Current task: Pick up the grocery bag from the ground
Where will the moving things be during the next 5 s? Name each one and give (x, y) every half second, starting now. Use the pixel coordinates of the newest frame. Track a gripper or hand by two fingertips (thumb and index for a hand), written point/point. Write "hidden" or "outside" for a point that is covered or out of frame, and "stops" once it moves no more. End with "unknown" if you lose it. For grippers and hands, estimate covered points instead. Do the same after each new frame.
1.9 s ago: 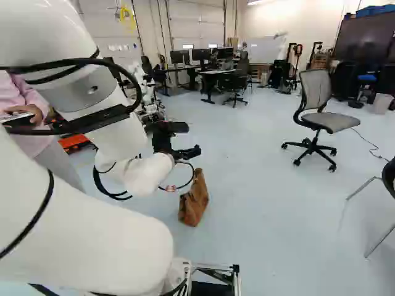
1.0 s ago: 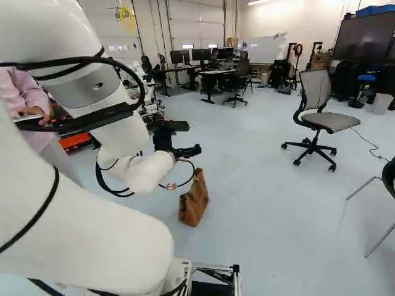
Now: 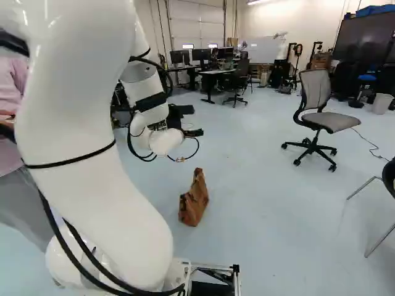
game controller: (12, 121) (29, 123) (31, 123) (32, 123) (34, 123) stops
black robot gripper: (202, 131)/(167, 131) (204, 133)/(174, 133) (206, 139)/(180, 138) (208, 151)/(185, 149) (209, 162)/(187, 160) (210, 173)/(188, 170) (210, 181)/(190, 178) (210, 188)/(190, 184) (210, 192)/(191, 189) (203, 191)/(196, 189) (201, 190)/(198, 189)
human hand on the left: (9, 113)/(15, 126) (17, 114)/(31, 128) (17, 115)/(32, 129) (18, 115)/(33, 130) (20, 115)/(36, 130) (23, 114)/(38, 130) (24, 115)/(39, 130) (23, 117)/(40, 131) (23, 119)/(41, 131) (24, 118)/(40, 131) (28, 118)/(39, 131)
human hand on the right: outside (29, 112)/(48, 126) (33, 112)/(49, 127) (37, 112)/(50, 128) (37, 112)/(51, 128) (37, 112)/(53, 128) (38, 112)/(54, 128) (38, 113)/(55, 128) (39, 113)/(56, 128) (41, 113)/(56, 128) (38, 112)/(54, 127)

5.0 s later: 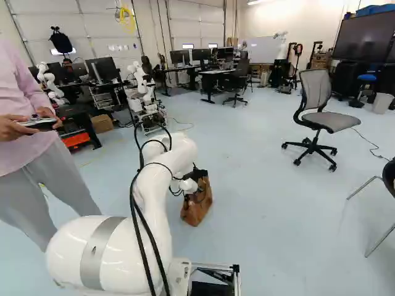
brown paper grocery bag: (197, 199) (199, 197) (200, 191) (198, 184) (199, 177) (198, 171) (198, 165) (197, 159) (197, 155) (196, 153) (195, 152)
game controller: (37, 123) (36, 122) (35, 120) (34, 120) (33, 120) (34, 120) (34, 119) (34, 119) (35, 118) (35, 114) hidden
black robot gripper: (201, 190)/(198, 189) (200, 186)/(197, 186) (199, 180)/(197, 179) (199, 173)/(196, 172) (198, 166)/(195, 165) (197, 159)/(194, 158) (196, 153)/(193, 152) (195, 147)/(192, 146) (195, 142)/(192, 142) (194, 141)/(191, 140) (191, 141)/(188, 140)
human hand on the right: (38, 112)/(54, 127) (38, 111)/(53, 126) (37, 109)/(52, 125) (34, 109)/(50, 124) (33, 109)/(50, 123) (33, 109)/(50, 123) (33, 109)/(50, 123) (33, 108)/(50, 122) (34, 108)/(50, 122) (37, 107)/(47, 122) outside

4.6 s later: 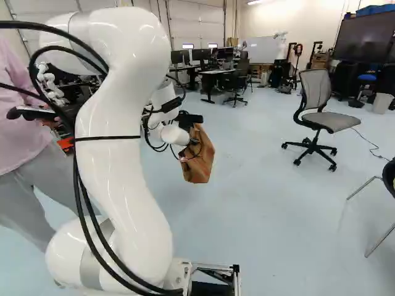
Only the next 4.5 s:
brown paper grocery bag: (196, 153) (194, 151) (192, 149) (190, 150) (188, 152) stops
game controller: (35, 113) hidden hidden hidden hidden (135, 88) (179, 83) (218, 82) (251, 79) (276, 76)
black robot gripper: (194, 141)/(191, 140) (191, 141)/(187, 140) (188, 141)/(184, 140) (185, 143)/(181, 142) (183, 147)/(179, 146) (181, 150)/(177, 149) stops
human hand on the left: outside outside outside outside outside (133, 84)/(141, 91) (176, 79)/(184, 87) (215, 79)/(223, 89) (249, 77)/(258, 84) (275, 76)/(286, 81)
human hand on the right: (38, 107)/(46, 122) outside outside outside outside (136, 82)/(144, 89) (177, 77)/(185, 84) (214, 75)/(225, 83) (247, 72)/(257, 79) (272, 69)/(282, 75)

